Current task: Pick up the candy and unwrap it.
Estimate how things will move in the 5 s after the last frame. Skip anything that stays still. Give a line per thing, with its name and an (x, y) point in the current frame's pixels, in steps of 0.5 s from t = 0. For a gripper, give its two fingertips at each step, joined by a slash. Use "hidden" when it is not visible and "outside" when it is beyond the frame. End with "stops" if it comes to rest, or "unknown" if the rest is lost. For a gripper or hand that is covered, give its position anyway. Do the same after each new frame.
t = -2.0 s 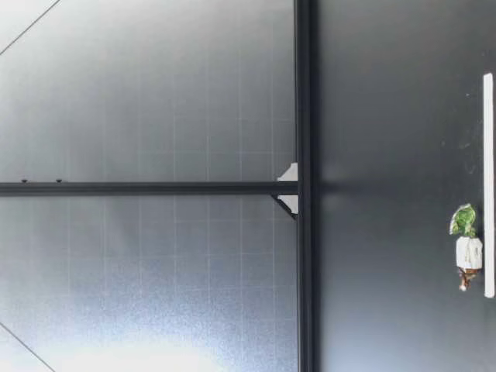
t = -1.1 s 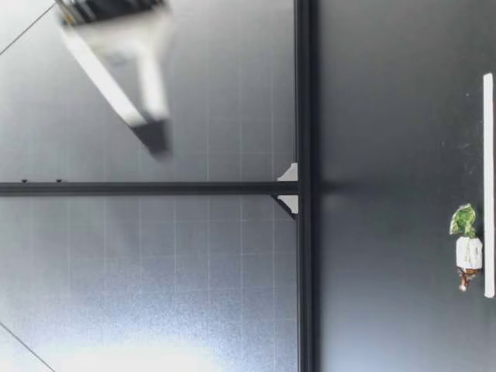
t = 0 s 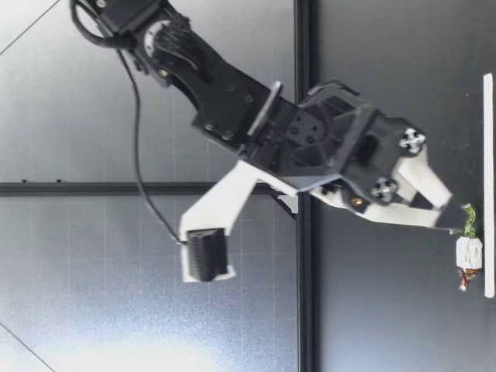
green, white and copper candy wrapper: (467, 246) (467, 246) (414, 258) (318, 243) (216, 218) (202, 218) (202, 218) (184, 219) (168, 222) (158, 217) (158, 212)
robot's left gripper: outside outside outside (163, 350)/outside (170, 270)/(192, 287) (175, 250)/(203, 266) (182, 251)/(184, 252) (182, 268)/(182, 268) (174, 263)/(174, 263) (165, 257)/(165, 257) (150, 248)/(150, 248)
robot's right gripper: (445, 226)/(406, 212) (464, 221)/(430, 210) (441, 214)/(440, 214) (293, 206)/(293, 206) (207, 181)/(207, 181) (200, 184)/(200, 184) (200, 185)/(200, 185) (195, 175)/(195, 175) (168, 183)/(168, 183) (172, 176)/(172, 176) (175, 186)/(175, 186)

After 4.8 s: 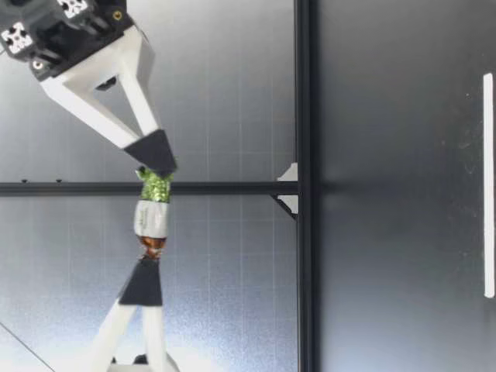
green, white and copper candy wrapper: (153, 212) (165, 211) (189, 212) (193, 217) (188, 215) (177, 215) (192, 217) (207, 219) (208, 225) (200, 232) (193, 240)
robot's left gripper: (147, 263)/(147, 263) (147, 242)/(147, 242) (155, 250)/(155, 250) (159, 257)/(159, 257) (152, 255)/(152, 255) (145, 256)/(145, 256) (159, 262)/(159, 262) (174, 261)/(174, 261) (159, 258)/(159, 258) (159, 263)/(159, 263) (153, 266)/(153, 266)
robot's right gripper: (164, 165)/(164, 165) (168, 187)/(168, 187) (175, 175)/(181, 170) (113, 193)/(127, 185) (145, 230)/(150, 215) (164, 228)/(166, 219) (159, 221)/(162, 217) (157, 229)/(162, 214) (179, 238)/(162, 229) (173, 238)/(159, 228) (175, 227)/(174, 226)

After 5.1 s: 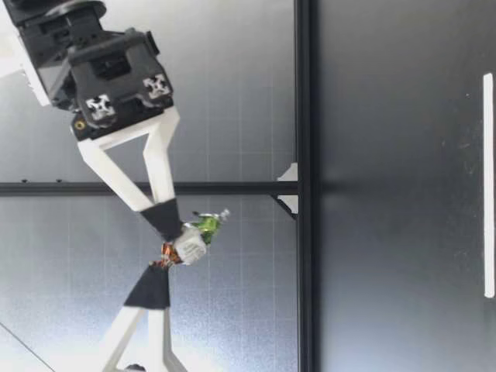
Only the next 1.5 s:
green, white and copper candy wrapper: (191, 241) (197, 234) (203, 228) (203, 221)
robot's left gripper: (155, 270)/(155, 270) (185, 279)/(181, 284) (191, 236)/(183, 231) (224, 233)/(221, 220)
robot's right gripper: (169, 226)/(168, 225) (170, 220)/(169, 220) (173, 223)/(172, 222) (153, 220)/(153, 220)

